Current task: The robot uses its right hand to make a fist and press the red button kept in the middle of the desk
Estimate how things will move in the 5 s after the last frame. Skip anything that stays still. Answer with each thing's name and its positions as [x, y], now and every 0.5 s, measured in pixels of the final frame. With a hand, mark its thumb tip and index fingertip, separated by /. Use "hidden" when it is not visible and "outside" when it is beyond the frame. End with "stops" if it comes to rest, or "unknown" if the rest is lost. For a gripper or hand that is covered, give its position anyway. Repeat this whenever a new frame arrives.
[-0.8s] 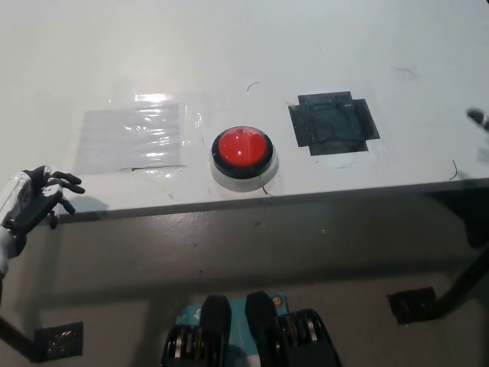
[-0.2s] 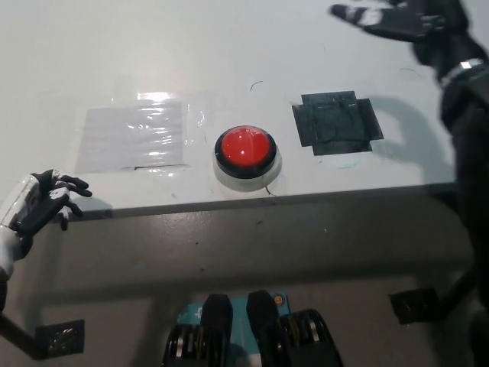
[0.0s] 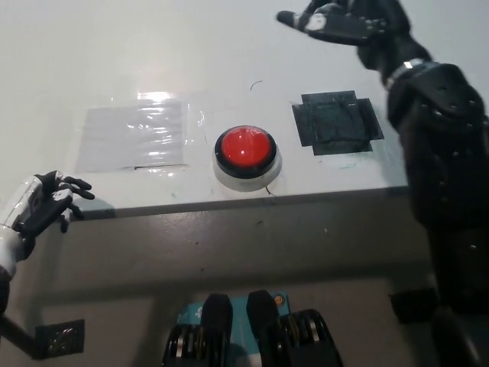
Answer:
left robot hand: [70, 189]/[90, 187] [73, 190]/[92, 189] [76, 178]/[97, 177] [78, 174]/[99, 174] [77, 161]/[99, 162] [76, 157]/[98, 159] [75, 159]/[97, 160] [75, 166]/[96, 166] [74, 175]/[95, 175] [73, 182]/[94, 182] [72, 185]/[93, 185]
right robot hand: [278, 16]/[313, 0] [201, 32]/[226, 0] [184, 98]/[205, 71] [202, 133]/[223, 109] [212, 140]/[233, 119] [214, 141]/[233, 117] [215, 141]/[233, 116] [221, 124]/[239, 99] [241, 77]/[260, 43] [295, 47]/[317, 9] [396, 72]/[425, 41]

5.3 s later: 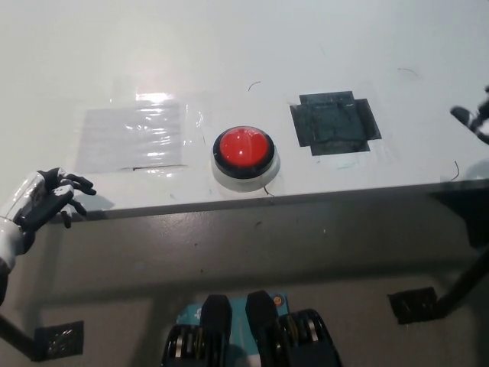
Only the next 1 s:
right robot hand: [452, 111]/[487, 89] [465, 146]/[487, 123] [469, 154]/[487, 131]

